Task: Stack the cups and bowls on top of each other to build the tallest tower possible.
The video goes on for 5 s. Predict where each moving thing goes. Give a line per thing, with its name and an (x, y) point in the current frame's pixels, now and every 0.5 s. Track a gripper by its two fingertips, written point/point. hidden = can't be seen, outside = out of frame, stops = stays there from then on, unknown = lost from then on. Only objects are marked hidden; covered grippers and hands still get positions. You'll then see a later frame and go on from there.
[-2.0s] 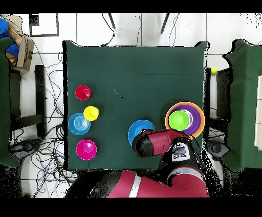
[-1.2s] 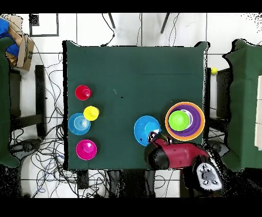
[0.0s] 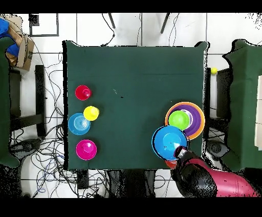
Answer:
large blue bowl: (170, 143) (169, 141) (171, 148) (171, 155) (173, 157) (176, 158) (180, 158) (186, 155) (192, 149) (191, 144) (187, 144)
orange bowl: (185, 121) (185, 121) (185, 121) (185, 121) (185, 121) (185, 121) (185, 121) (185, 121) (185, 121) (185, 124) (185, 131)
purple bowl: (185, 121) (185, 121) (185, 121) (185, 121) (185, 121) (185, 121) (185, 121) (185, 121) (185, 121) (185, 124) (185, 132)
green cup: (179, 120) (179, 120) (179, 120) (179, 120) (179, 120) (179, 120) (179, 120) (179, 120) (179, 120) (179, 124) (179, 134)
gripper: (183, 146)/(183, 146) (183, 144)/(183, 144) (185, 151)/(185, 151) (182, 155)/(182, 155) (183, 156)/(183, 156) (188, 157)/(188, 157) (192, 155)/(192, 155) (199, 152)/(199, 152) (205, 145)/(205, 145) (200, 141)/(200, 141) (198, 141)/(198, 141)

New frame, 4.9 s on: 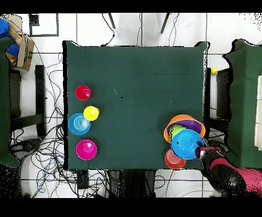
large blue bowl: (187, 144) (187, 145) (188, 144) (188, 143) (186, 139) (184, 137) (183, 138) (182, 138) (181, 136) (183, 132) (184, 129)
orange bowl: (185, 131) (185, 131) (184, 131) (183, 130) (184, 125) (185, 122) stops
purple bowl: (185, 132) (185, 132) (184, 133) (182, 131) (184, 125) (185, 122) stops
green cup: (179, 134) (180, 134) (179, 135) (179, 134) (179, 126) (180, 122) stops
gripper: (198, 141)/(198, 141) (198, 141)/(198, 141) (199, 141)/(199, 141) (200, 139)/(200, 139) (199, 137)/(199, 137) (195, 135)/(195, 135) (196, 136)/(196, 136) (195, 135)/(195, 135) (195, 134)/(195, 134) (197, 130)/(197, 130) (198, 127)/(198, 127)

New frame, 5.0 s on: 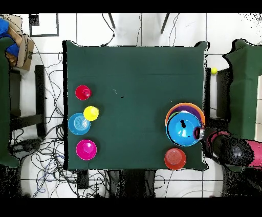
large blue bowl: (184, 129) (183, 129) (183, 129) (190, 128) (185, 125) (182, 124) stops
gripper: (198, 127)/(198, 127) (197, 127)/(197, 127) (197, 127)/(197, 127) (193, 127)/(201, 128) (193, 127)/(201, 128) (194, 127)/(202, 128) (171, 120)/(180, 121) (141, 115)/(150, 117) (134, 121)/(142, 124) (138, 127)/(146, 131) (136, 125)/(143, 129)

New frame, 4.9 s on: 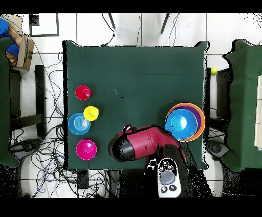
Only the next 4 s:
gripper: (137, 126)/(144, 130) (137, 122)/(144, 127) (139, 123)/(146, 129) (135, 122)/(142, 128) (125, 117)/(132, 123) (117, 117)/(125, 122) (115, 118)/(123, 123) (116, 119)/(123, 124) (114, 113)/(121, 119)

